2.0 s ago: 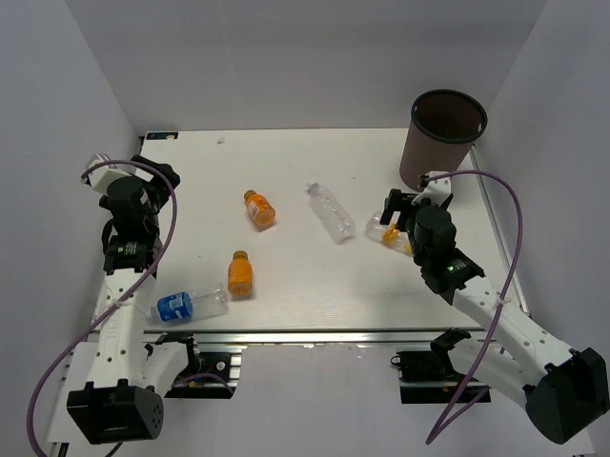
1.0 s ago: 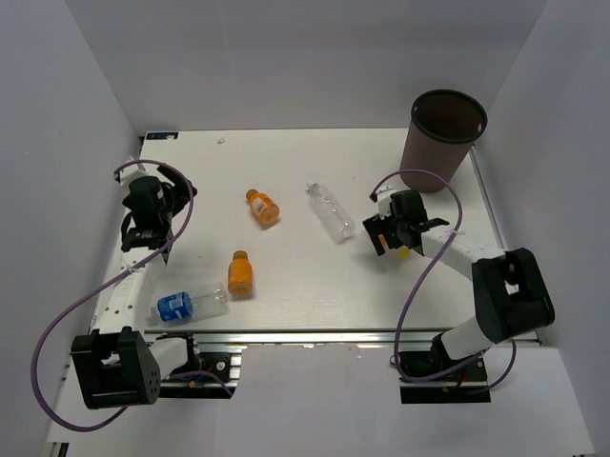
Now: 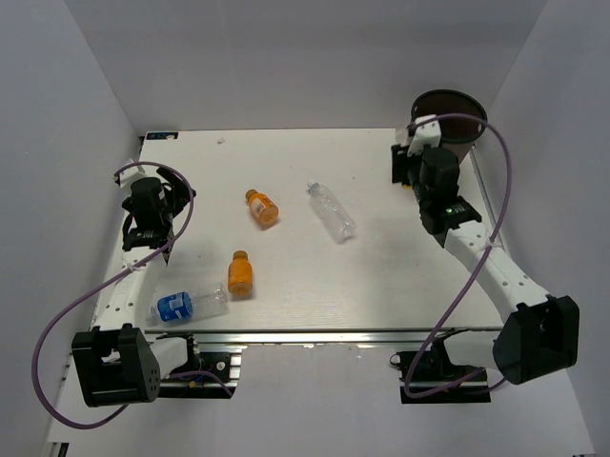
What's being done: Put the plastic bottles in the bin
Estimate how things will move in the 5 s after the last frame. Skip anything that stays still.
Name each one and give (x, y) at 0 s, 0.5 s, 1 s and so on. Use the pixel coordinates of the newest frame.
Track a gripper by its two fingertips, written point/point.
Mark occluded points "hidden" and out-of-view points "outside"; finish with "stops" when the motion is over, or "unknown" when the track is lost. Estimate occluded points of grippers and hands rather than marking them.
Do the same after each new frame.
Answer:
clear bottle with white cap: (331, 211) (331, 211) (331, 211) (331, 211) (331, 211) (331, 211) (338, 181) (347, 141) (379, 93) (464, 78) (445, 115)
robot's left gripper: (162, 204)/(185, 184) (161, 205)/(184, 185) (160, 206)/(184, 185) (165, 205)/(188, 185) (168, 205)/(192, 185) (174, 204)/(197, 186) (175, 204)/(198, 185) (175, 204)/(198, 185) (173, 203)/(196, 185) (167, 204)/(189, 184) (165, 207)/(188, 187)
robot's right gripper: (397, 158)/(420, 154) (454, 85)/(477, 89) (441, 104)/(473, 108) (415, 134)/(446, 137) (343, 196)/(370, 192) (320, 211)/(345, 203) (320, 214)/(343, 208) (326, 204)/(340, 201) (377, 94)/(395, 93) (460, 79)/(476, 84) (450, 87)/(477, 97)

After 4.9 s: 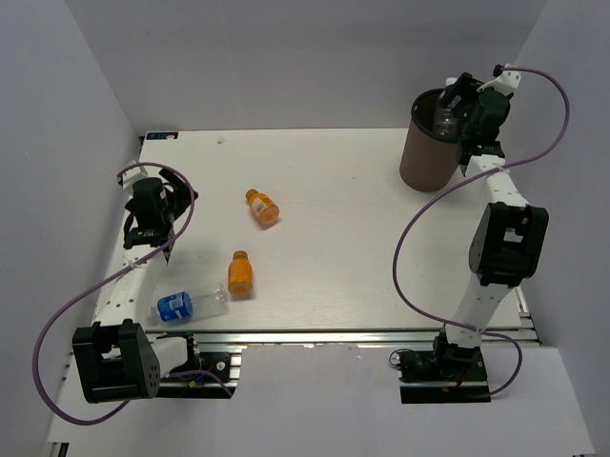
clear bottle with white cap: (446, 113) (435, 126) stops
orange bottle with white label: (262, 208) (262, 208) (262, 208) (262, 208) (262, 208) (262, 207) (265, 205) (335, 117) (444, 85) (463, 101) (463, 125)
robot's left gripper: (165, 207)/(188, 187) (167, 209)/(190, 189) (174, 208)/(196, 188) (179, 209)/(201, 189) (179, 208)/(201, 189) (179, 208)/(201, 189) (179, 208)/(201, 189) (179, 207)/(201, 188) (175, 209)/(198, 189) (173, 209)/(195, 190) (201, 211)/(223, 193)
robot's right gripper: (451, 87)/(478, 97) (435, 81)/(464, 86) (320, 162)/(345, 156) (266, 214)/(289, 203) (252, 210)/(276, 199) (255, 218)/(277, 207) (259, 215)/(276, 206) (311, 135)/(332, 125) (440, 88)/(464, 91) (441, 99)/(470, 105) (431, 123)/(462, 125)

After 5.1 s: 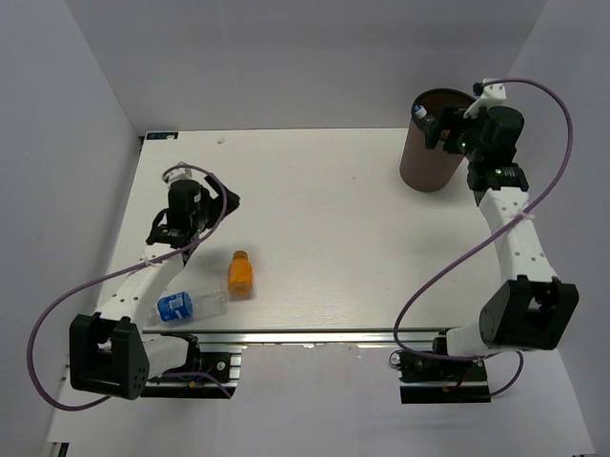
plain orange bottle: (240, 273) (240, 273) (241, 272) (252, 257) (295, 226) (313, 226) (312, 220) (312, 220) (312, 219) (341, 188) (410, 88)
robot's left gripper: (212, 213)/(235, 197) (223, 258)/(250, 244) (227, 278)/(252, 269) (242, 256)/(263, 250) (301, 217)/(319, 224) (320, 214)/(335, 227) (318, 207)/(335, 219) (319, 205)/(336, 217) (313, 204)/(337, 219) (294, 197)/(323, 207) (255, 188)/(285, 183)
robot's right gripper: (425, 127)/(455, 128) (397, 165)/(422, 159) (393, 164)/(417, 156) (380, 171)/(399, 162) (342, 186)/(352, 172) (329, 194)/(338, 184) (320, 198)/(327, 190) (321, 196)/(325, 192) (321, 197)/(325, 193) (348, 169)/(355, 166) (419, 68)/(432, 67)

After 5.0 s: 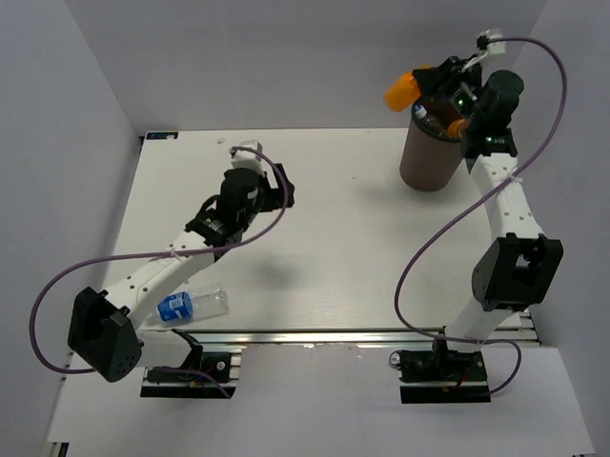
plain orange bottle: (408, 88) (438, 98) (442, 116) (445, 128) stops
clear bottle with blue label: (190, 305) (190, 305) (190, 305) (190, 305) (190, 305) (190, 305) (190, 305) (191, 301) (198, 284) (233, 239) (302, 213)
robot's left gripper: (260, 189)/(291, 186) (227, 201)/(254, 187) (223, 205)/(251, 191) (211, 219)/(236, 201) (187, 261)/(205, 234) (186, 301)/(197, 270) (185, 314)/(195, 284) (187, 318)/(196, 289) (192, 300)/(200, 279) (227, 246)/(243, 231) (290, 223)/(309, 227)
robot's right gripper: (414, 71)/(426, 70) (444, 87)/(461, 90) (436, 95)/(465, 102) (398, 113)/(426, 111) (370, 154)/(394, 148) (369, 157)/(394, 150) (371, 158)/(396, 149) (371, 159)/(396, 150) (370, 161)/(394, 151) (359, 166)/(379, 156) (342, 174)/(355, 164)

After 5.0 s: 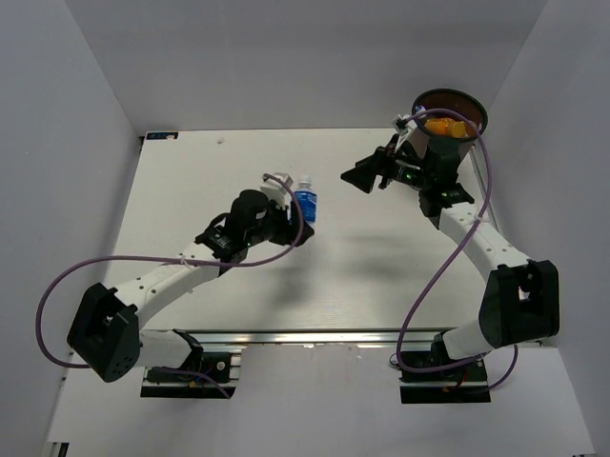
clear bottle with blue label: (304, 212) (327, 224) (332, 220) (346, 191) (422, 99) (457, 78) (458, 90) (459, 96) (461, 100) (466, 102) (468, 105)
robot's left gripper: (294, 225)/(313, 230) (317, 227)/(332, 240) (322, 222)/(338, 235) (314, 210)/(340, 226) (290, 191)/(319, 200) (283, 198)/(311, 203) (282, 199)/(310, 204) stops
robot's right gripper: (340, 175)/(353, 164) (326, 182)/(337, 173) (329, 180)/(334, 177) (341, 167)/(347, 165) (461, 42)/(474, 44) (493, 45)/(507, 49) (485, 61)/(499, 64) (486, 61)/(503, 65) (475, 67)/(507, 75) (485, 69)/(517, 78) (492, 72)/(525, 79)

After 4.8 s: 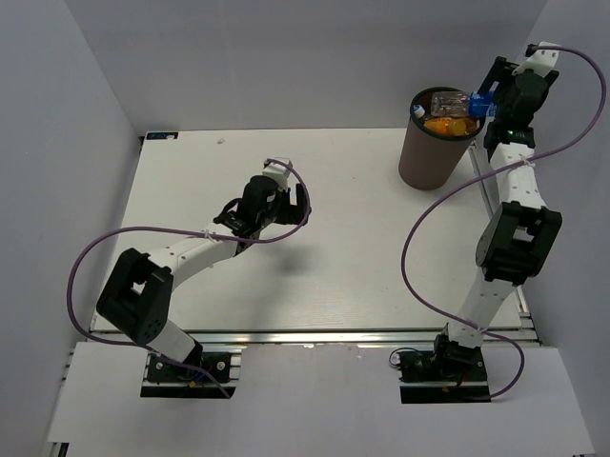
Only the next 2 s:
robot's left gripper: (282, 204)/(310, 209) (282, 203)/(309, 208) (242, 195)/(271, 187) (198, 212)/(224, 193) (196, 218)/(221, 199)
robot's right gripper: (494, 73)/(527, 81) (485, 75)/(518, 80) (470, 79)/(504, 83) (343, 174)/(367, 166) (337, 170)/(361, 164)

